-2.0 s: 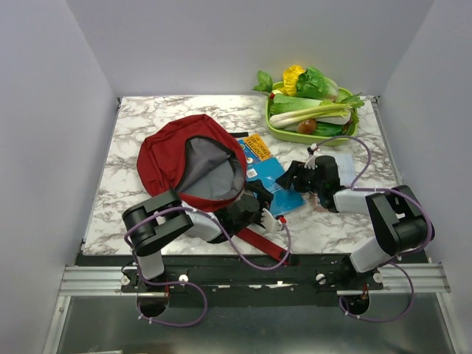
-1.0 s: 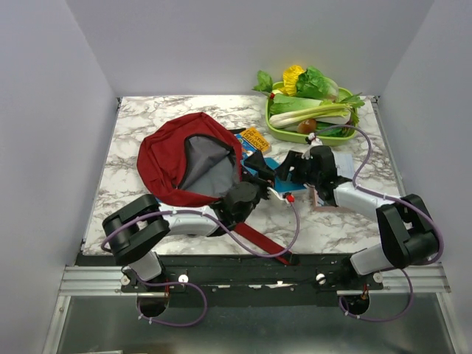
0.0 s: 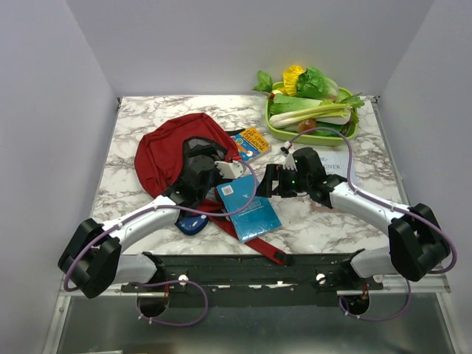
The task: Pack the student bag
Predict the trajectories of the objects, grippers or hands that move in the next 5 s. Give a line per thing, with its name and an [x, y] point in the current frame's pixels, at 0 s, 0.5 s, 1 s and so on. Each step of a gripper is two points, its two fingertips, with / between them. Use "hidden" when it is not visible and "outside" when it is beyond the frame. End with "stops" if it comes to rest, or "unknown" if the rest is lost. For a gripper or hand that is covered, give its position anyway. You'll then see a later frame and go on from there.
blue book: [249, 208] [248, 209] [246, 210] [237, 211] [234, 210] [233, 210] [233, 210] [232, 213] [229, 220] [227, 223] [225, 210]
blue pencil case: [187, 209] [186, 210] [183, 211] [175, 211] [170, 211] [169, 211] [169, 211] [169, 211] [165, 212] stops
robot's left gripper: [200, 146]/[211, 166] [209, 158]/[219, 180] [216, 165]/[225, 186] [210, 151]/[223, 171] [200, 138]/[217, 155] [195, 143]/[212, 160] [193, 143]/[209, 160] [193, 142]/[210, 160] [193, 139]/[211, 157] [172, 123]/[193, 138] [159, 148]/[178, 162]
robot's right gripper: [254, 193]/[271, 193] [258, 201]/[272, 202] [253, 197]/[263, 201] [246, 193]/[252, 196] [234, 192]/[236, 193] [237, 177]/[248, 175] [233, 182]/[243, 181] [228, 188]/[236, 187] [232, 194]/[234, 195] [233, 196]/[233, 196] [233, 187]/[233, 187]

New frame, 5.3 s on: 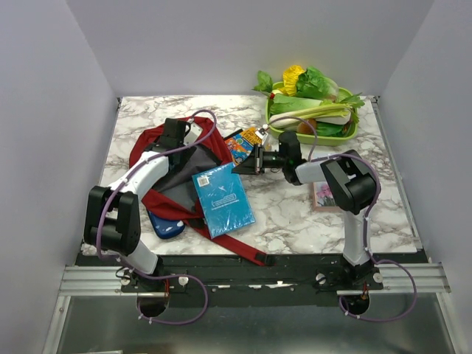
blue book: [223, 200] [221, 196] [221, 197] [214, 184] [206, 168] [197, 162] [189, 163] [192, 169] stops
robot's left gripper: [161, 152]/[175, 163] [172, 159]/[172, 159] [178, 146]/[178, 146] [201, 164]/[201, 164] [201, 166]/[201, 166] [202, 164]/[202, 164] [201, 160]/[201, 160] [200, 160]/[200, 160] [200, 160]/[200, 160] [199, 160]/[199, 160] [197, 163]/[197, 163]
robot's right gripper: [233, 172]/[233, 172] [232, 168]/[232, 168] [233, 171]/[233, 171] [234, 160]/[234, 160] [233, 151]/[233, 151] [219, 148]/[219, 148] [198, 151]/[211, 164] [241, 136]/[254, 148] [257, 142]/[271, 156] [258, 144]/[269, 155] [259, 150]/[264, 155]

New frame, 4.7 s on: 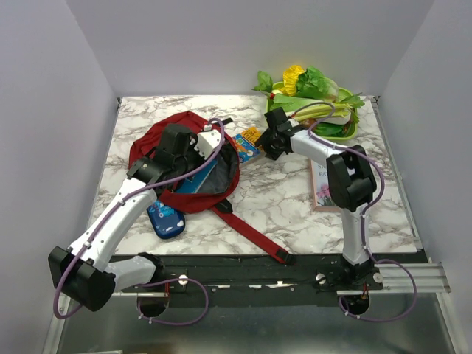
yellow Treehouse paperback: [246, 147] [251, 153] [260, 165] [267, 176] [265, 174] [263, 177] [251, 189] [232, 207] [220, 186] stops
robot's right gripper: [258, 146]/[267, 155] [263, 152]/[263, 152] [287, 178]/[287, 178] [289, 176]/[289, 176] [284, 165]/[284, 165] [280, 162]/[280, 162] [263, 178]/[263, 178] [241, 188]/[241, 188] [226, 160]/[226, 160] [232, 166]/[232, 166] [229, 153]/[229, 153]

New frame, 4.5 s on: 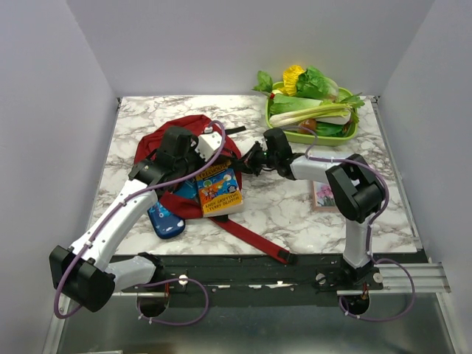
red backpack: [189, 167] [188, 166] [187, 164] [187, 164] [187, 164] [186, 164] [184, 162] [185, 161] [187, 159] [192, 156] [204, 156]
yellow Treehouse paperback: [218, 187] [219, 185] [220, 184] [220, 185] [214, 180] [210, 176] hidden [192, 164] hidden hidden hidden
robot's left gripper: [198, 164]/[198, 164] [199, 164]/[199, 164] [199, 164]/[199, 164] [199, 164]/[199, 164] [200, 164]/[200, 164] [200, 164]/[200, 164] [199, 164]/[199, 164] [200, 164]/[200, 164] [209, 154]/[209, 154] [229, 139]/[229, 139] [243, 139]/[243, 139]
robot's right gripper: [231, 166]/[231, 166] [229, 153]/[229, 153] [227, 166]/[239, 178] [234, 183]/[248, 189] [226, 191]/[231, 196] [212, 177]/[212, 177] [187, 170]/[195, 177] [205, 189]/[211, 192] [197, 188]/[200, 189] [197, 176]/[203, 179] [213, 168]/[225, 173]

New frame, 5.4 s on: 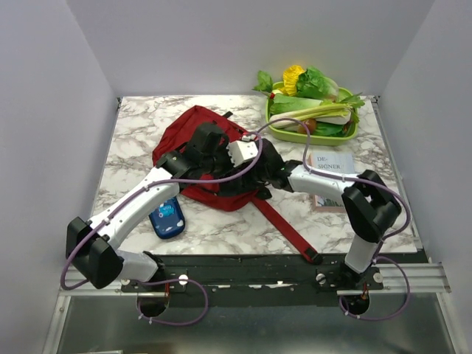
white book with pink flowers: [335, 181] [335, 181] [335, 181] [330, 179] [315, 174] [308, 173] [285, 166] [257, 177] [241, 178] [234, 169] [232, 173]
robot's left gripper: [230, 164]/[230, 164] [226, 162]/[226, 162] [222, 160]/[222, 160] stops
robot's right gripper: [224, 181]/[243, 184] [305, 143]/[324, 153] [352, 165]/[364, 179] [348, 169]/[350, 172] [339, 173]/[339, 173] [325, 164]/[325, 164] [311, 149]/[311, 149] [280, 161]/[280, 161] [261, 165]/[261, 165] [247, 141]/[247, 141] [238, 149]/[240, 163]

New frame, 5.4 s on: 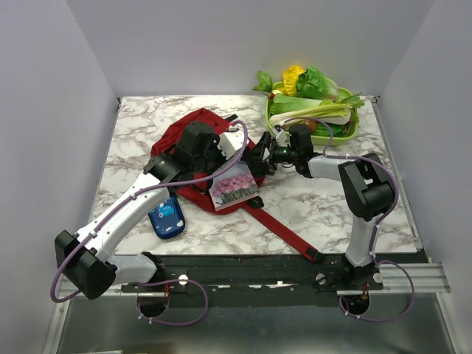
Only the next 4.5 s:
white book with pink flowers: [230, 177] [228, 177] [221, 165] [214, 155] [215, 160] [215, 160] [215, 160] [214, 160] hidden hidden
robot's right gripper: [242, 160]/[250, 170] [234, 174]/[240, 181] [229, 159]/[232, 165] [210, 145]/[222, 157] [223, 153]/[239, 161] [236, 169]/[253, 175] [245, 177]/[245, 177] [234, 174]/[234, 174] [209, 159]/[210, 159] [227, 176]/[244, 175]

